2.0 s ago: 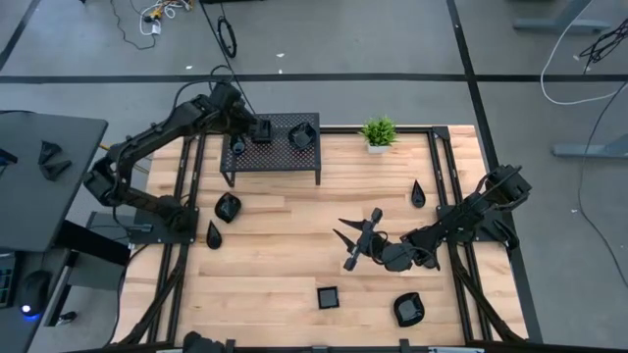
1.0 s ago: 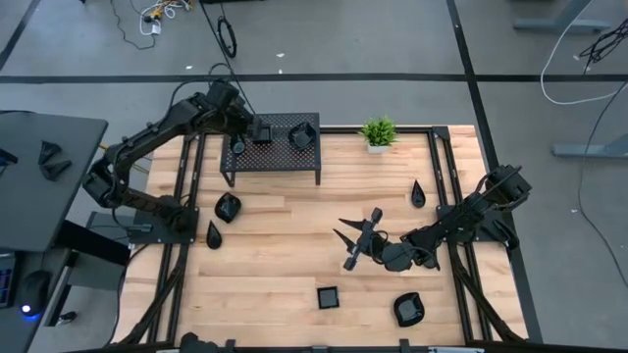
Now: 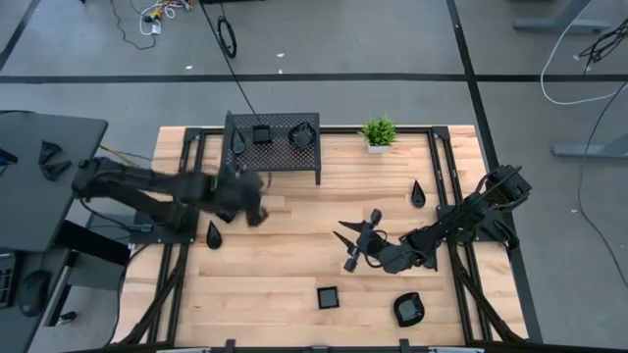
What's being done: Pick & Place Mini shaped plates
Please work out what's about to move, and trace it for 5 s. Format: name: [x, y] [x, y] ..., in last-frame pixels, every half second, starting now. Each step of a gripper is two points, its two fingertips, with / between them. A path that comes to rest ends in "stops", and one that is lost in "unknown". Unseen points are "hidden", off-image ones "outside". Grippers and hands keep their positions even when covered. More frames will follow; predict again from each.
robot's left gripper: [260, 188]/[262, 191] [211, 223]/[211, 224] [203, 232]/[211, 235] [208, 235]/[215, 237] [216, 237]/[218, 238] [214, 238]/[214, 238] [229, 243]/[230, 243] [231, 242]/[233, 243] [212, 238]/[223, 243] [223, 239]/[230, 241] [227, 239]/[229, 239]

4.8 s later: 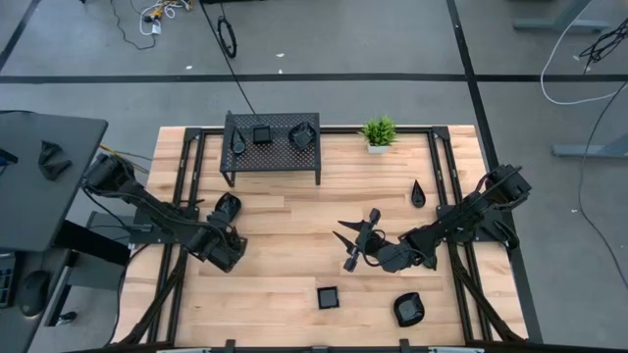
robot's left gripper: [226, 238]/[229, 239] [229, 239]/[229, 239] [233, 224]/[233, 224] [238, 159]/[238, 159] [230, 135]/[230, 135] [232, 137]/[232, 137] [230, 138]/[230, 138] [232, 140]/[233, 140] [230, 136]/[234, 137] [245, 148]/[245, 149] [248, 148]/[249, 148]

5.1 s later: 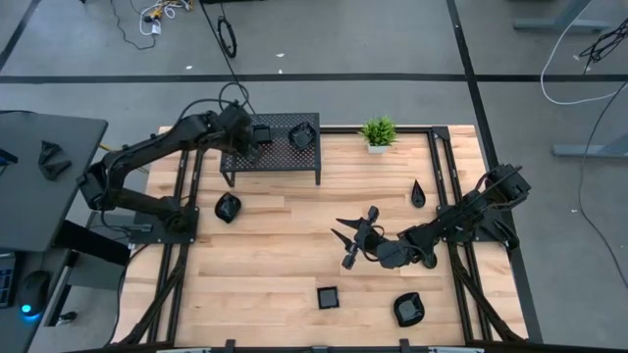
black square dish: [328, 297] [328, 297] [328, 297] [328, 297] [328, 297] [328, 297] [328, 297] [329, 297] [330, 293] [310, 256] [274, 175]
robot's left gripper: [247, 147]/[248, 147] [246, 144]/[247, 145] [264, 177]/[265, 177] [291, 245]/[292, 246] [320, 294]/[319, 295] [328, 315]/[326, 324] [327, 303]/[327, 312] [326, 305]/[325, 310] [328, 308]/[328, 308] [307, 268]/[307, 268] [263, 175]/[263, 175]
robot's right gripper: [331, 229]/[336, 220] [331, 229]/[336, 220] [331, 231]/[335, 221] [333, 244]/[336, 234] [345, 273]/[346, 262] [361, 294]/[361, 282] [365, 299]/[364, 287] [365, 300]/[364, 288] [365, 300]/[365, 287] [365, 299]/[365, 287] [352, 272]/[354, 261]

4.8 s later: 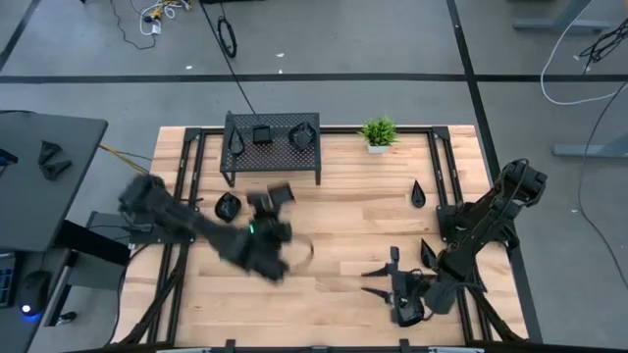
black square dish: [281, 194] [264, 146] [263, 136] stops
robot's left gripper: [280, 206]/[280, 206] [265, 155]/[265, 155] [260, 136]/[260, 136] [257, 134]/[257, 134] [257, 137]/[257, 137] [258, 135]/[258, 135] [258, 135]/[258, 135] [259, 130]/[260, 139] [264, 131]/[264, 132] [268, 136]/[268, 136] [269, 137]/[269, 138]
robot's right gripper: [361, 289]/[361, 277] [341, 246]/[343, 235] [333, 225]/[336, 215] [327, 213]/[331, 203] stops

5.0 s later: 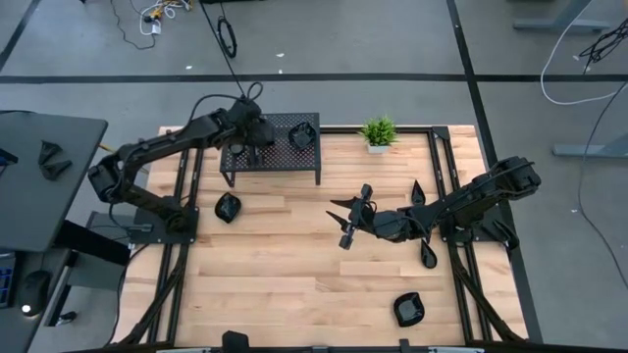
black leaf-shaped bowl: [228, 207] [228, 207] [228, 207] hidden [229, 207] [233, 207] [248, 214] [280, 185] [310, 142] [308, 140] [305, 138]
robot's left gripper: [269, 137]/[269, 138] [269, 143]/[269, 145] [247, 197]/[247, 198] [234, 222]/[236, 229] [231, 214]/[235, 223] [233, 219]/[235, 224] [241, 227]/[241, 227] [284, 217]/[284, 217] [307, 151]/[307, 151] [301, 143]/[302, 144] [302, 144]/[302, 145]

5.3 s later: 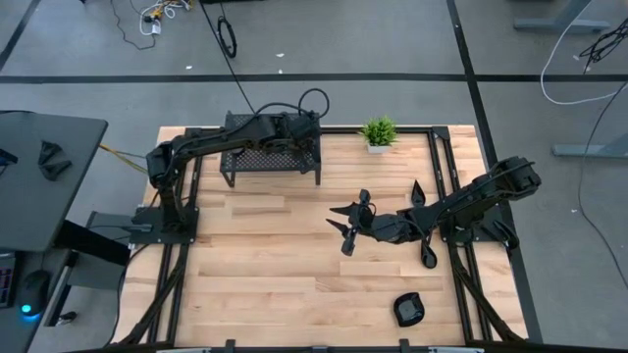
black teardrop dish: [428, 255] [428, 255] [428, 255] [428, 255] hidden hidden hidden hidden [395, 257] [395, 257] [386, 251]
robot's left gripper: [301, 141]/[304, 147] [301, 160]/[303, 166] [303, 223]/[304, 227] [305, 239]/[305, 244] stops
robot's right gripper: [326, 219]/[330, 209] [327, 219]/[330, 210] [339, 230]/[342, 221] [372, 266]/[374, 257] [407, 255]/[415, 250] [416, 259]/[425, 256] [385, 265]/[392, 262] [367, 262]/[370, 259] [404, 258]/[408, 255] [402, 260]/[406, 257] [398, 257]/[399, 257]

